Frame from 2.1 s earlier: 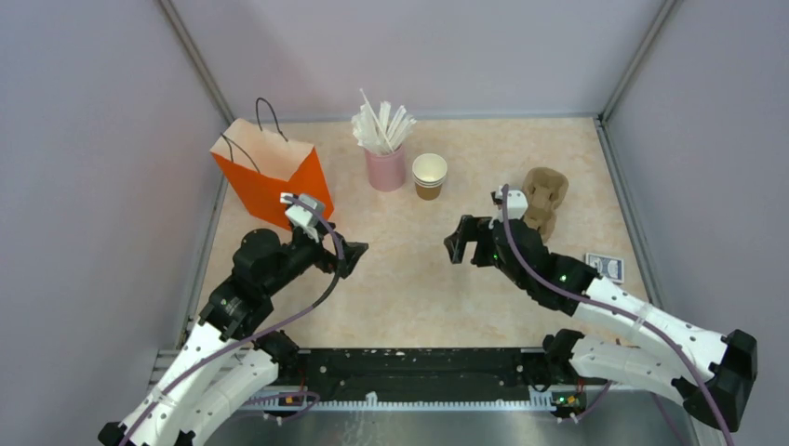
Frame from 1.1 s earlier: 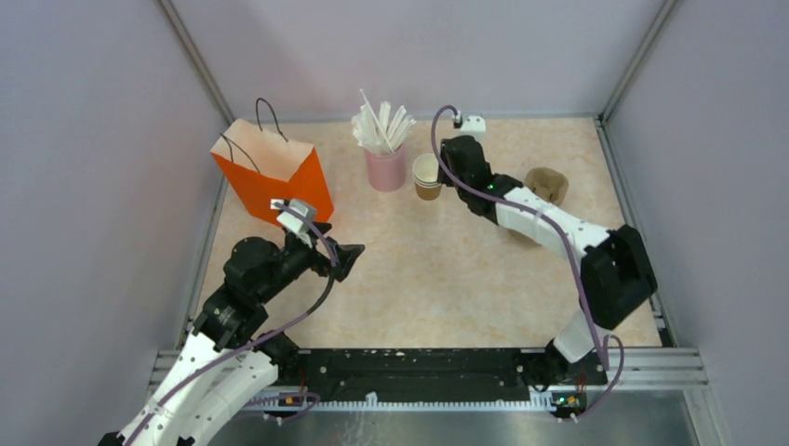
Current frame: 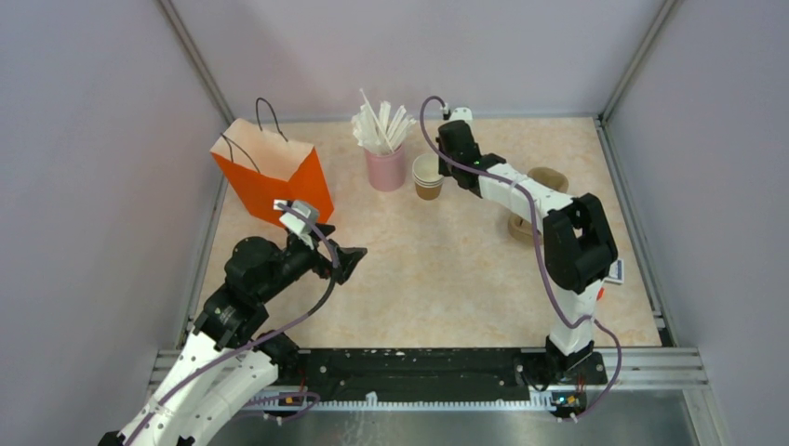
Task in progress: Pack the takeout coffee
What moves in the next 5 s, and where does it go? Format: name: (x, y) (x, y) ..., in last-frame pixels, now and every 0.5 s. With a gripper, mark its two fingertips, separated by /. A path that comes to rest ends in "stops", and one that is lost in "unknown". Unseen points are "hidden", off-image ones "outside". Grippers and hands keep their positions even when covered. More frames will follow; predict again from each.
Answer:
brown paper cup: (428, 172) (428, 172) (436, 166) (447, 157) (444, 189) (432, 268) (436, 276) (441, 274) stops
stack of brown paper cups: (428, 179) (428, 178) (437, 176) (449, 177) stops
robot's left gripper: (337, 228)/(366, 248) (337, 228)/(366, 248) (338, 228)/(366, 248) (338, 228)/(367, 248) (338, 227)/(367, 246) (329, 230)/(361, 238) (321, 237)/(353, 236) (308, 250)/(339, 238) (288, 260)/(315, 239) (258, 261)/(276, 235) (245, 282)/(256, 247)
robot's right gripper: (445, 162)/(450, 162) (446, 163)/(448, 163) (449, 161)/(450, 161) (466, 148)/(466, 148) (469, 138)/(469, 138) (445, 247)/(445, 246) (449, 260)/(449, 260) (453, 258)/(455, 257) (455, 257)/(462, 254) stops

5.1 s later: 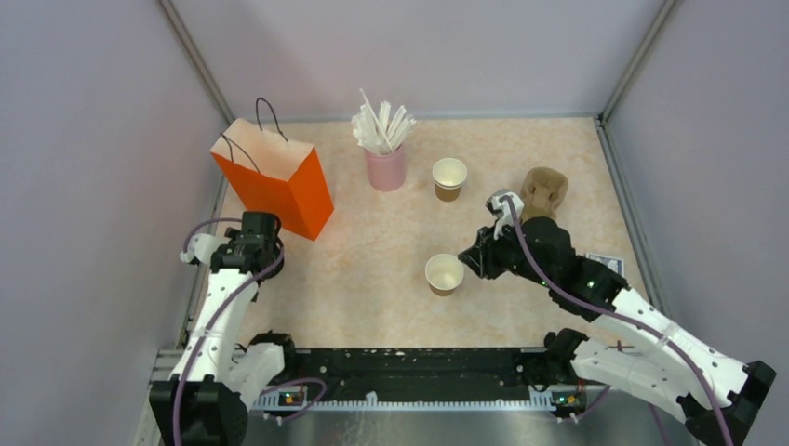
black cup lid: (268, 257) (268, 259) (268, 259) (269, 257) (271, 255) (279, 253) stops
robot's left gripper: (244, 289)/(254, 254) (244, 286)/(251, 263) (248, 278)/(252, 266) (253, 274)/(254, 269) (259, 269)/(259, 269) (266, 266)/(266, 266) (266, 263)/(266, 263) (265, 261)/(265, 261) (266, 265)/(267, 263) stops
robot's right gripper: (460, 254)/(466, 251) (465, 241)/(471, 237) (465, 237)/(471, 234) (464, 237)/(470, 235) (460, 241)/(466, 239) (441, 246)/(447, 243) (443, 250)/(449, 247) (447, 252)/(452, 249) stops

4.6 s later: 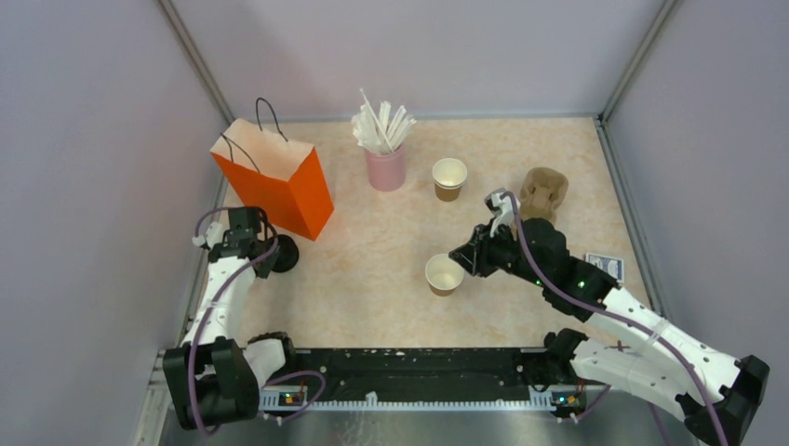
black cup lid: (282, 251) (282, 251) (284, 252) (285, 252) (284, 247) (307, 233) (346, 238) (390, 251) (391, 251) (392, 251) (400, 253)
robot's left gripper: (268, 267)/(271, 261) (269, 268)/(271, 264) (270, 267)/(270, 267) (267, 263)/(267, 263) (270, 263)/(270, 263) (286, 243)/(286, 243) (334, 238)/(334, 238) (379, 245)/(379, 245) (387, 242)/(387, 242) stops
robot's right gripper: (450, 252)/(456, 249) (453, 251)/(458, 248) (454, 251)/(460, 248) (454, 252)/(460, 249) (455, 252)/(460, 249) (429, 261)/(447, 243) (427, 276)/(436, 239) (407, 276)/(419, 230) (398, 272)/(412, 228) (391, 272)/(405, 227) (391, 271)/(404, 228)

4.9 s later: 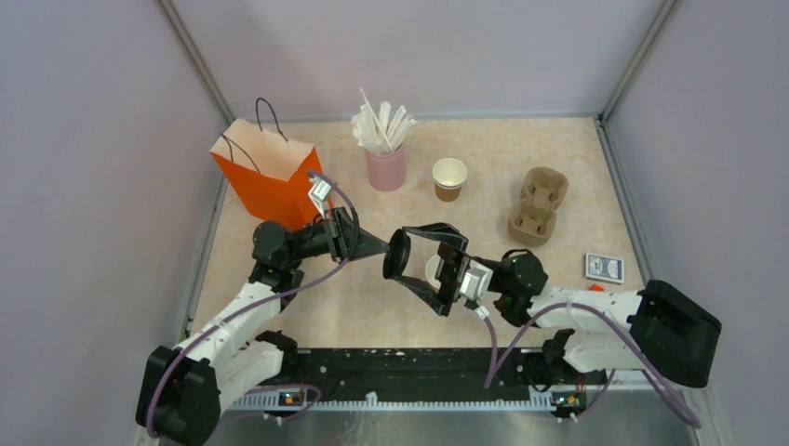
black cup lid: (397, 254) (411, 249) (425, 243) (439, 238) (448, 257) (449, 267) (445, 270) stops
robot's left gripper: (390, 245)/(390, 245) (391, 244)/(391, 244) (385, 229)/(391, 233) (362, 221)/(384, 225) (344, 228)/(369, 236) (336, 237)/(363, 246) stops
robot's right gripper: (390, 273)/(403, 229) (391, 268)/(404, 227) (416, 249)/(436, 215) (432, 248)/(458, 224) (442, 274)/(465, 251) (436, 272)/(459, 249) (435, 278)/(457, 254) stops

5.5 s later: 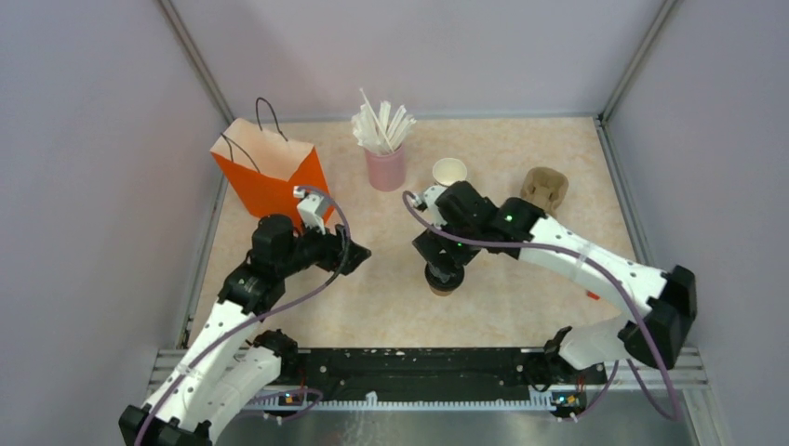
robot's left gripper: (348, 243)/(370, 252) (395, 253)/(410, 261) (412, 258)/(426, 264) (419, 257)/(431, 262) (421, 258)/(429, 261) (418, 260)/(430, 264) (414, 255)/(427, 261) (414, 264)/(428, 268) (420, 262)/(431, 266) stops
robot's right gripper: (435, 270)/(462, 244) (457, 258)/(475, 250) (451, 261)/(466, 254) (451, 264)/(461, 260) (452, 264)/(461, 261) (451, 263)/(460, 261) (449, 267)/(465, 263) (452, 255)/(466, 252) (453, 253)/(459, 252) (456, 260)/(460, 260) (459, 260)/(463, 260)

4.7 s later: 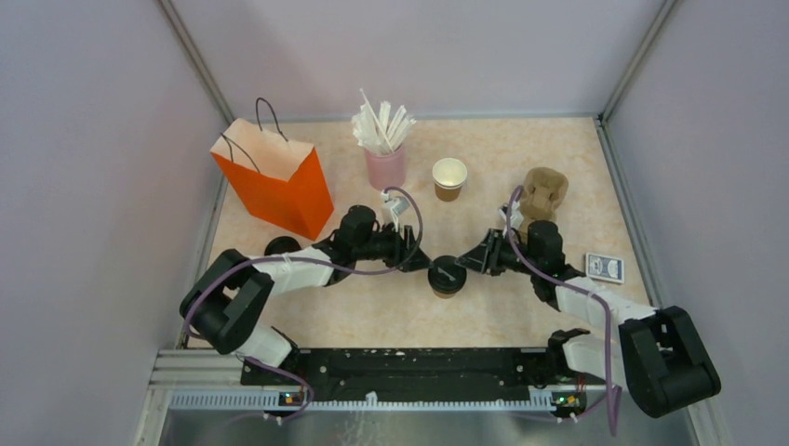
robot's right gripper: (457, 260)/(462, 260) (459, 259)/(464, 259) (462, 231)/(473, 231) (458, 253)/(464, 252) (463, 274)/(473, 278) (457, 289)/(462, 293) (455, 287)/(458, 290) (459, 284)/(462, 286) (463, 278)/(464, 279) (469, 265)/(482, 271) (466, 258)/(472, 259)

